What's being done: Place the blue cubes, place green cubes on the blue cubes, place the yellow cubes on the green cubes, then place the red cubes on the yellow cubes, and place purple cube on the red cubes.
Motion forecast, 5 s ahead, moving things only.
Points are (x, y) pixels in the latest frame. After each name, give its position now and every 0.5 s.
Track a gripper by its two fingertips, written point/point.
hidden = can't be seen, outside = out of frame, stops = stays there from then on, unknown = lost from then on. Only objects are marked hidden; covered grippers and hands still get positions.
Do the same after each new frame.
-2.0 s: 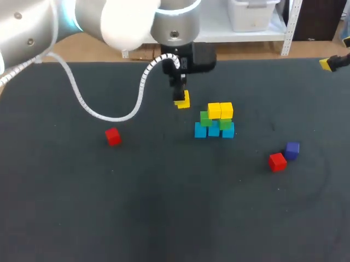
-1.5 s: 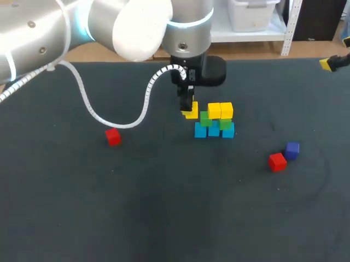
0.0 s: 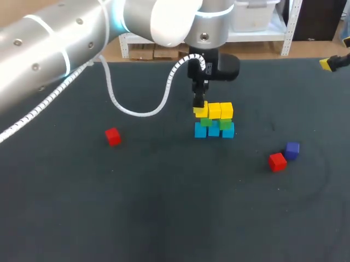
robot's left gripper: (199, 103)/(198, 110) (201, 104)/(200, 111) (201, 105)/(200, 112) (201, 104)/(200, 112) (201, 105)/(200, 112) (201, 103)/(200, 115) (200, 103)/(199, 114) (200, 105)/(199, 112) (201, 105)/(200, 112) (201, 104)/(199, 113) (200, 96)/(197, 119)

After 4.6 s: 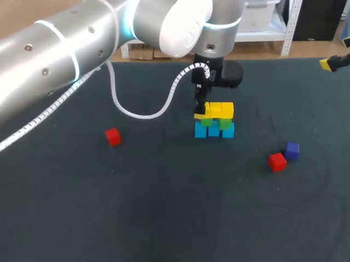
red cube: (113, 137) (113, 137) (113, 137) (113, 137) (113, 137) (113, 137) (114, 138) (120, 128) (138, 106) (162, 97) (187, 87)
robot's left gripper: (201, 102)/(199, 115) (197, 93)/(195, 116) (163, 82)/(171, 106) (124, 92)/(140, 116) (106, 104)/(124, 127) (103, 122)/(117, 145) (106, 129)/(117, 149) (112, 129)/(116, 137) (124, 90)/(126, 99) (155, 73)/(156, 82) (184, 78)/(183, 86)

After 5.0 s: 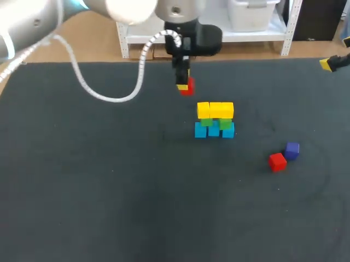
red cube: (187, 87) (199, 93) (204, 96) (207, 100) (209, 101) (210, 102) stops
robot's left gripper: (184, 78)/(183, 86) (196, 87)/(196, 94) (201, 89)/(201, 96) (205, 93)/(205, 101) (206, 94)/(206, 102) (208, 95)/(208, 102) (208, 95)/(208, 103) (209, 95)/(209, 103) (209, 93)/(209, 105) (209, 92)/(209, 103) (209, 93)/(209, 102)

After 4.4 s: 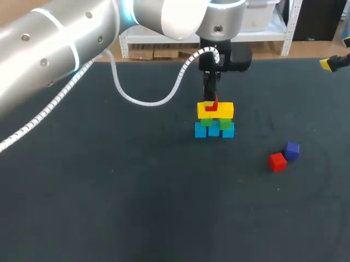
robot's left gripper: (208, 92)/(209, 103) (209, 93)/(209, 102) (208, 92)/(209, 102) (209, 89)/(209, 105) (191, 68)/(198, 91) (146, 51)/(165, 73) (96, 41)/(122, 62) (65, 53)/(97, 68) (50, 52)/(84, 64) stops

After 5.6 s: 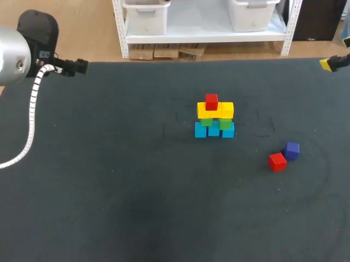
robot's right gripper: (324, 64)/(347, 44) (320, 87)/(334, 58) (322, 105)/(330, 72) (312, 134)/(306, 100) (303, 162)/(283, 132) (299, 170)/(279, 144) (293, 176)/(276, 150) (293, 174)/(276, 148) (285, 175)/(268, 150) (286, 174)/(272, 148) (279, 167)/(271, 153)

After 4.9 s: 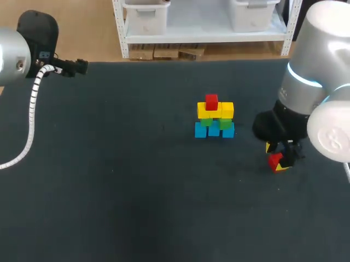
red cube: (278, 162) (277, 151) (276, 136) (258, 114) (244, 103) (232, 101) (224, 100) stops
robot's right gripper: (280, 169)/(270, 152) (280, 164)/(274, 155) (276, 142)/(271, 133) (260, 113)/(255, 104) (241, 106)/(239, 98) (229, 105)/(227, 97) (222, 104)/(220, 96) (222, 104)/(220, 97) (222, 108)/(219, 96) (231, 107)/(227, 87) (267, 114)/(260, 93)

